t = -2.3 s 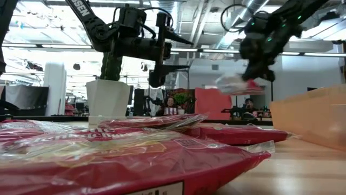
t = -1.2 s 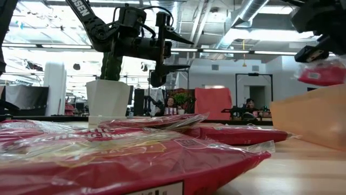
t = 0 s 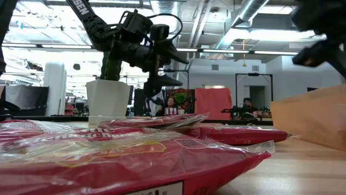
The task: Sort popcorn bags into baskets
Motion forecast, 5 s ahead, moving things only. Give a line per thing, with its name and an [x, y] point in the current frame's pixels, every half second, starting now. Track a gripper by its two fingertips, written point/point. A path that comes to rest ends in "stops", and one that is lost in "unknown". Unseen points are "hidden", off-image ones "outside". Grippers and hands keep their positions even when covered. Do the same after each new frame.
red popcorn bag: [196, 126] [196, 126] [196, 126] [196, 126] [198, 126] [194, 125] [186, 124] [183, 124] [181, 124] [179, 123] [175, 117]
robot's left gripper: [187, 77]/[190, 57] [185, 85]/[185, 78] [185, 90]/[185, 90] [186, 102]/[186, 102] [185, 113]/[185, 113] [171, 129]/[171, 129] [162, 133]/[162, 133] [162, 135]/[162, 135] [163, 134]/[163, 134] [163, 134]/[163, 134] [162, 122]/[164, 120]
robot's right gripper: outside [318, 55]/[303, 65] [285, 54]/[278, 60] [267, 53]/[263, 58] [258, 53]/[255, 57] [240, 54]/[239, 58] [213, 76]/[220, 82] [199, 100]/[215, 109] [191, 119]/[208, 130] [191, 125]/[199, 130] [193, 114]/[193, 114]

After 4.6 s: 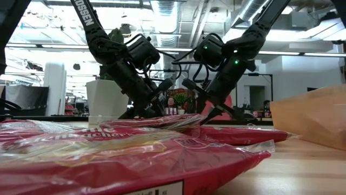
red popcorn bag: [178, 123] [174, 115] [237, 65] [301, 74] [319, 85] [320, 94] hidden hidden hidden hidden hidden
red popcorn bag: [230, 135] [230, 135] [230, 135] [230, 135] [230, 135] [230, 135] [230, 135] [230, 135] [230, 135] [234, 136] [240, 136]
robot's left gripper: [163, 134]/[163, 134] [157, 118]/[161, 114] [152, 92]/[157, 85] [151, 94]/[157, 87] [149, 95]/[155, 88] [148, 96]/[153, 90] [144, 72]/[146, 59] [119, 55]/[118, 55] [129, 93]/[129, 93] [120, 139]/[120, 139] [121, 144]/[121, 144]
robot's right gripper: [192, 125]/[195, 128] [195, 106]/[195, 106] [236, 61]/[237, 62] [310, 68]/[310, 69] [315, 81]/[314, 81] [325, 89]/[319, 91] [312, 64]/[295, 73] [243, 22]/[240, 35] [216, 24]/[213, 37] [194, 65]/[200, 79] [161, 103]/[175, 118]

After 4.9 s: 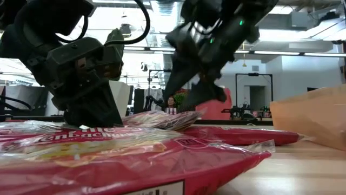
red popcorn bag: [153, 121] [156, 120] [167, 99] [254, 61] [322, 45] [335, 54] [336, 67] [327, 92] [326, 97] hidden hidden
robot's left gripper: [121, 144]/[121, 144] [126, 141]/[126, 141] [132, 113]/[134, 110] [118, 46]/[119, 34] [114, 45]/[115, 33] [114, 45]/[115, 33] [113, 46]/[115, 34] [115, 47]/[117, 35] [120, 47]/[122, 35] [135, 49]/[137, 36] [157, 52]/[157, 52]
robot's right gripper: [166, 98]/[180, 112] [155, 114]/[169, 129] [159, 99]/[160, 100] [236, 38]/[236, 38] outside outside outside outside outside/[339, 78] outside/[335, 102] [301, 47]/[294, 56]

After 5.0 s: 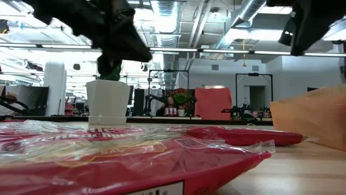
red popcorn bag: [242, 136] [242, 136] [227, 135] [211, 134] [180, 131] [160, 129] [152, 128] [157, 129] [165, 129] [165, 129] [161, 127]
robot's left gripper: [157, 52]/[157, 52] [189, 100]/[189, 100] [177, 127]/[177, 127] [153, 141]/[153, 141] [155, 94]/[155, 94] [155, 122]/[155, 122] [132, 137]/[132, 137] [135, 138]/[135, 138] [150, 129]/[150, 129] [174, 95]/[174, 95] [156, 130]/[156, 130]
robot's right gripper: [301, 47]/[294, 56] [288, 38]/[284, 48] [273, 41]/[272, 50] [267, 44]/[266, 51] [249, 70]/[249, 75] [245, 82]/[245, 88] [227, 84]/[232, 90] [203, 81]/[217, 94] [195, 98]/[211, 111] [199, 86]/[213, 99] [207, 91]/[220, 102]

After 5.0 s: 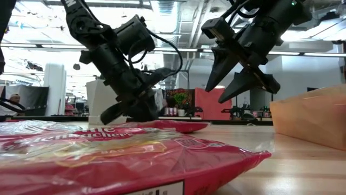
red popcorn bag: [161, 127] [154, 127] [155, 127] [151, 127] [156, 127] [154, 127] [151, 127] [209, 99] [267, 72] [299, 76] [323, 88]
robot's left gripper: [156, 130]/[156, 130] [140, 139]/[140, 139] [144, 138]/[144, 138] [144, 137]/[144, 137] [144, 138]/[144, 138] [145, 137]/[145, 137] [146, 137]/[146, 137] [135, 117]/[135, 117] [132, 62]/[132, 62] [131, 67]/[131, 67] [132, 68]/[132, 68]
robot's right gripper: [207, 91]/[220, 102] [197, 86]/[214, 101] [189, 101]/[206, 116] [172, 119]/[189, 135] [194, 112]/[213, 126] [174, 121]/[191, 137] [179, 127]/[185, 132] [178, 115]/[179, 115] [237, 59]/[237, 60] [314, 71]/[314, 72] [320, 85]/[318, 86]

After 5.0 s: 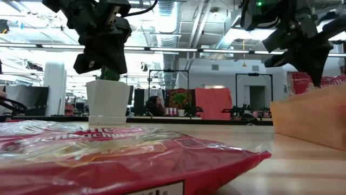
red popcorn bag: [119, 164] [119, 164] [119, 164] [119, 164] [142, 162] [152, 143] [158, 128] [150, 127] [153, 129] stops
robot's left gripper: [132, 68]/[132, 68] [130, 72]/[132, 70] [83, 37]/[79, 23] [21, 40]/[21, 40] [71, 160]/[71, 160] [160, 143]/[160, 143] [168, 93]/[168, 93] [142, 110]/[142, 110] [126, 128]/[126, 128] [157, 82]/[157, 82] [164, 86]/[164, 86]
robot's right gripper: [320, 85]/[318, 86] [322, 88]/[313, 90] [309, 73]/[292, 77] [281, 41]/[273, 49] [270, 39]/[265, 45] [241, 47]/[242, 54] [230, 65]/[238, 71] [195, 74]/[213, 88] [173, 89]/[192, 103] [173, 74]/[192, 90] [197, 37]/[214, 58]

